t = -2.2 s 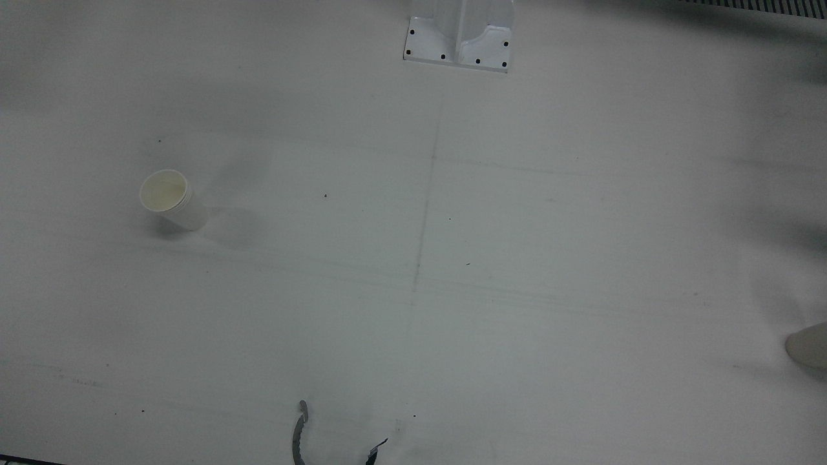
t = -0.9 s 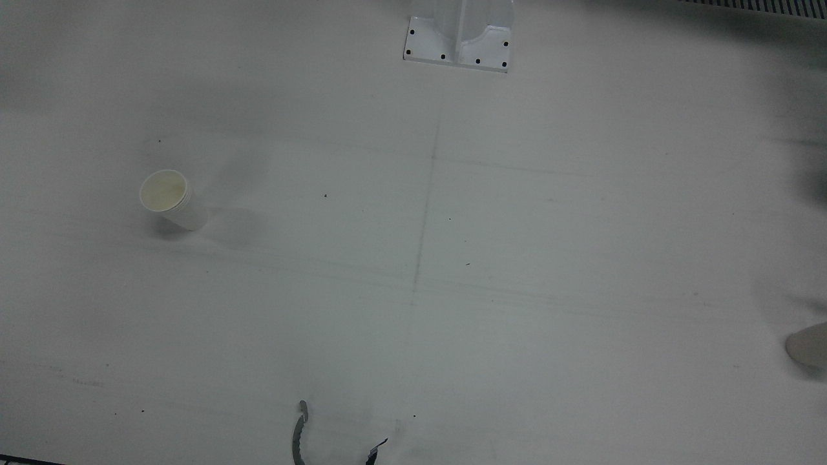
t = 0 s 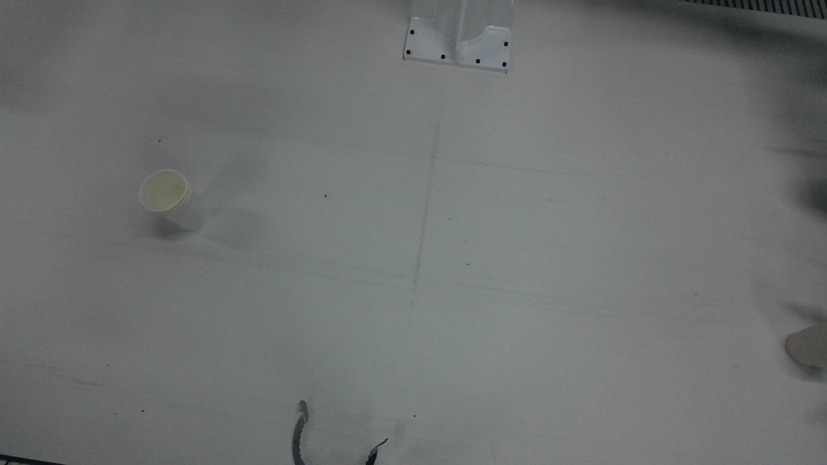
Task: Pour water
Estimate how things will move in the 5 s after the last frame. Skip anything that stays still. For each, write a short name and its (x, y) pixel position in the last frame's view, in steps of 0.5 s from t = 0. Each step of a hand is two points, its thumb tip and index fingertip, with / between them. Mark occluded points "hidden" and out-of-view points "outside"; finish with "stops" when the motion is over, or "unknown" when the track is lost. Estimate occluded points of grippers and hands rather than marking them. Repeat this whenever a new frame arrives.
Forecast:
beige paper cup: (822, 345) (822, 345) (822, 345) (822, 345) (819, 344) (815, 341) (810, 338) (805, 336) (800, 333) (803, 333) (810, 334)
right robot hand: outside outside outside (814, 289)/(826, 402) (809, 290)/(826, 401) (799, 290)/(824, 399) (791, 290)/(818, 394) (784, 290)/(807, 386) (778, 289)/(795, 378) (781, 296)/(797, 372) (788, 305)/(804, 366)

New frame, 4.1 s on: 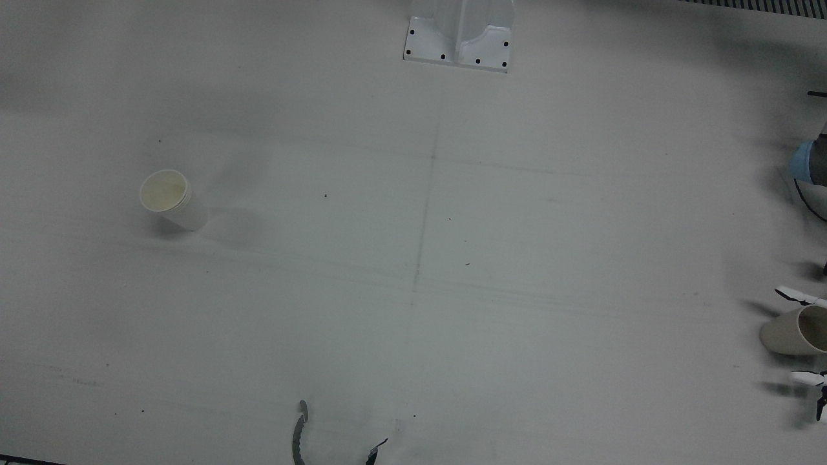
beige paper cup: (799, 332) (805, 333) (812, 335) (818, 336) (813, 329) stops
left robot hand: outside outside outside outside outside outside (112, 150)/(33, 254) (146, 147)/(72, 247) (165, 149)/(93, 243) (174, 154)/(103, 241) (185, 162)/(118, 244)
right robot hand: (777, 289)/(792, 376) (783, 298)/(799, 370) (790, 307)/(806, 364) (796, 316)/(813, 358) (792, 312)/(807, 353) (790, 310)/(804, 351) stops

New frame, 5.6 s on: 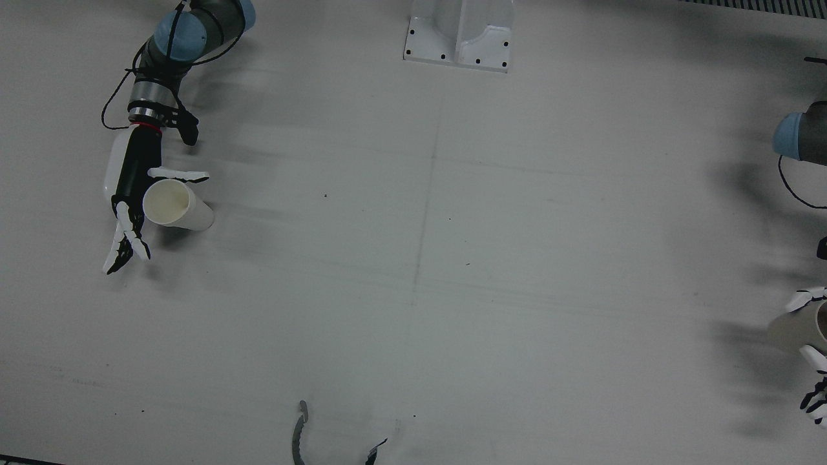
white paper cup: (178, 205) (184, 205) (192, 204) (199, 202) (198, 201) (198, 200) (169, 195) (108, 186) (141, 177) (228, 168) (287, 161)
beige paper cup: (808, 325) (810, 324) (812, 324) (814, 321) (818, 315) (822, 308) (749, 292) (591, 263) (503, 234) (456, 204) (425, 183)
left robot hand: (208, 177)/(147, 258) (221, 172)/(185, 235) (232, 171)/(201, 227) (240, 170)/(209, 223) (238, 170)/(208, 222) (236, 169)/(207, 221) (210, 165)/(177, 219) (156, 156)/(114, 216) (178, 117)/(131, 174) (244, 61)/(194, 111) (288, 23)/(236, 68)
right robot hand: (786, 309)/(800, 347) (789, 309)/(803, 346) (792, 308)/(806, 346) (795, 306)/(809, 344) (799, 298)/(813, 336) (804, 291)/(818, 328) (731, 272)/(739, 307) (572, 240)/(566, 272) (494, 210)/(474, 239) (464, 180)/(428, 209) (443, 160)/(397, 189)

